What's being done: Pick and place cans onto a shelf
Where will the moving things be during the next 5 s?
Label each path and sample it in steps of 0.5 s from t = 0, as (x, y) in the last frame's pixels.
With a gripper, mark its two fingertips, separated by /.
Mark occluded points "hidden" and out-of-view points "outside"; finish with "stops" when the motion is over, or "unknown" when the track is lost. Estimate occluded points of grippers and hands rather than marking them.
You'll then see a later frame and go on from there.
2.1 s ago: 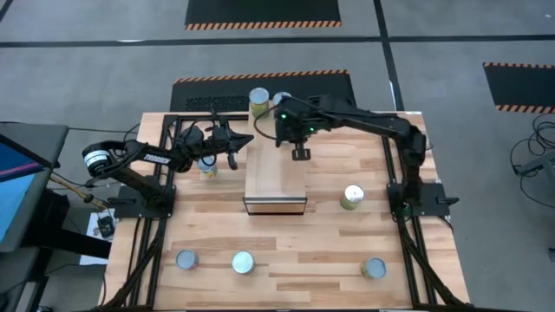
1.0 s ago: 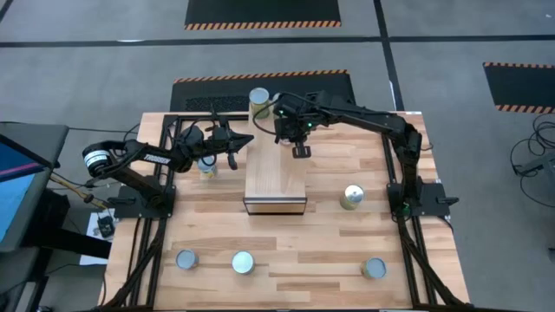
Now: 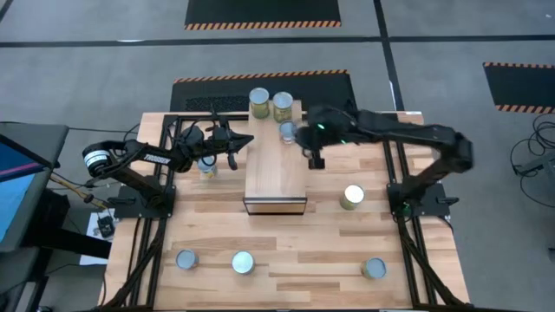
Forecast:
robot's left gripper: (254, 137)/(254, 137) (255, 137)/(255, 137) (257, 141)/(257, 141) (241, 143)/(241, 143) (220, 161)/(220, 161) (213, 202)/(213, 202) (205, 222)/(205, 227) (189, 239)/(189, 245) (188, 244)/(188, 250) stops
robot's right gripper: (296, 142)/(296, 142) (312, 152)/(312, 151) (321, 157)/(321, 157) (327, 155)/(327, 155) stops

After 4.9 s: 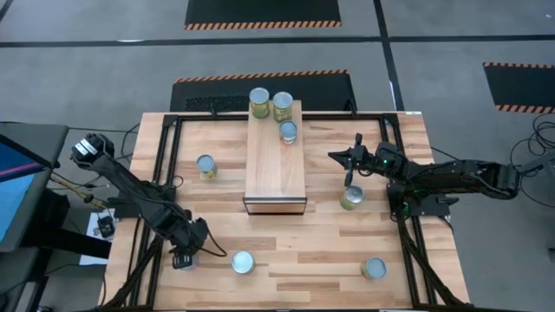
small can with blue and pink label: (187, 259) (184, 262) (176, 257) (172, 254) (168, 251) (168, 251) (166, 252) (178, 233) hidden hidden hidden
can with shiny silver lid: (244, 263) (244, 263) (244, 263) (244, 263) (242, 263) (233, 266) stops
robot's left gripper: (190, 246)/(190, 251) (192, 244)/(192, 244) (200, 225)/(200, 225) (193, 234)/(193, 236) (185, 247)/(183, 255) (177, 247)/(175, 254) (175, 251)/(175, 252) (182, 232)/(182, 233) (206, 184)/(206, 184) (231, 138)/(231, 138) (255, 129)/(255, 129)

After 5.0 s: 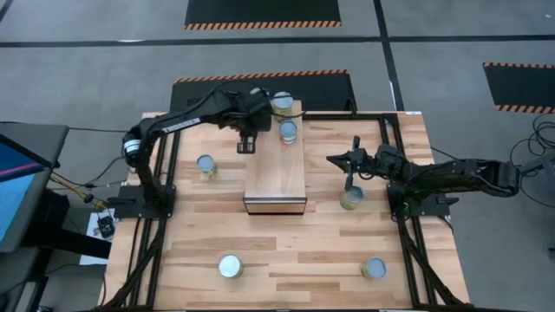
robot's left gripper: (255, 129)/(255, 129) (259, 132)/(258, 133) (257, 130)/(257, 135) (255, 128)/(255, 134) (252, 143)/(252, 143) (234, 155)/(234, 155) (206, 166)/(207, 168) (206, 166)/(210, 173) (209, 166)/(211, 171) (210, 166)/(210, 166) (208, 146)/(208, 146)

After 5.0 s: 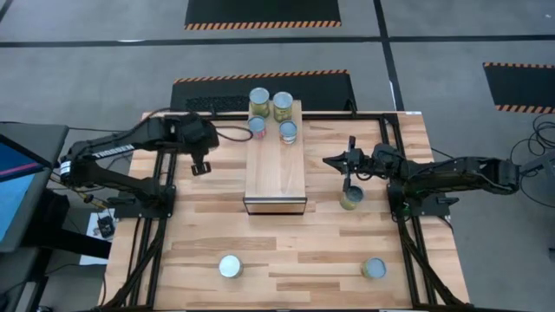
can with yellow and white label: hidden (244, 140) (254, 146) stops
robot's left gripper: (208, 146)/(208, 146) (226, 141)/(226, 141) (250, 150)/(250, 150) (254, 151)/(254, 151) (255, 150)/(255, 150) (255, 144)/(254, 149) (255, 136)/(254, 142) (244, 140)/(244, 141) (231, 151)/(231, 151) (232, 148)/(232, 148) (237, 146)/(237, 147)
robot's right gripper: (323, 160)/(323, 160) (323, 160)/(323, 160) (323, 161)/(323, 160) (323, 161)/(323, 160) (323, 161)/(323, 160) (323, 161)/(323, 160) (323, 161)/(323, 160) (323, 160)/(323, 159) (319, 177)/(320, 177) (358, 229)/(358, 229) (388, 263)/(393, 261)

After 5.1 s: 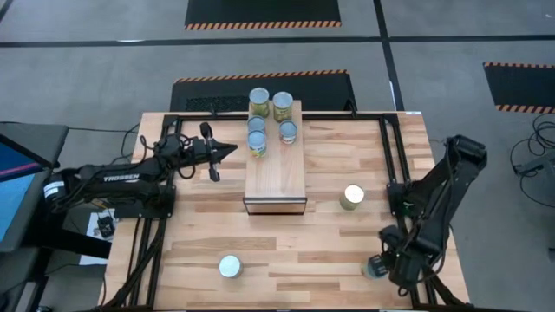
can with green and orange label: (373, 269) (373, 269) (368, 266) (360, 253) (343, 224) (313, 182) (294, 156) (293, 152) (291, 148) stops
robot's right gripper: (388, 265)/(395, 262) (382, 263)/(389, 260) (375, 259)/(378, 257) (369, 252)/(369, 252) (352, 225)/(352, 225) (325, 164)/(326, 164) (302, 148)/(302, 148) (300, 146)/(300, 146) (298, 140)/(299, 140) (295, 138)/(298, 137) (313, 144)/(313, 144)

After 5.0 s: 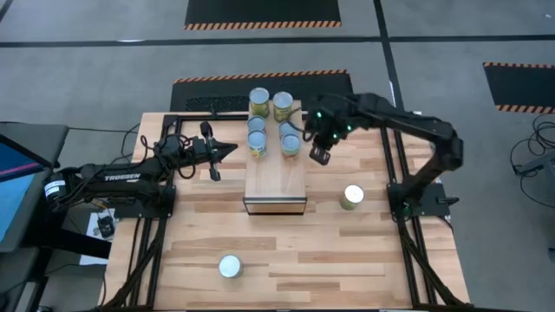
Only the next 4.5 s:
robot's right gripper: (313, 144)/(313, 144) (297, 159)/(297, 159) (292, 157)/(292, 157) (303, 144)/(303, 144) (293, 137)/(293, 137) (308, 136)/(308, 136) (296, 156)/(296, 156) (312, 164)/(312, 164) (351, 199)/(352, 196) (350, 206)/(354, 199)

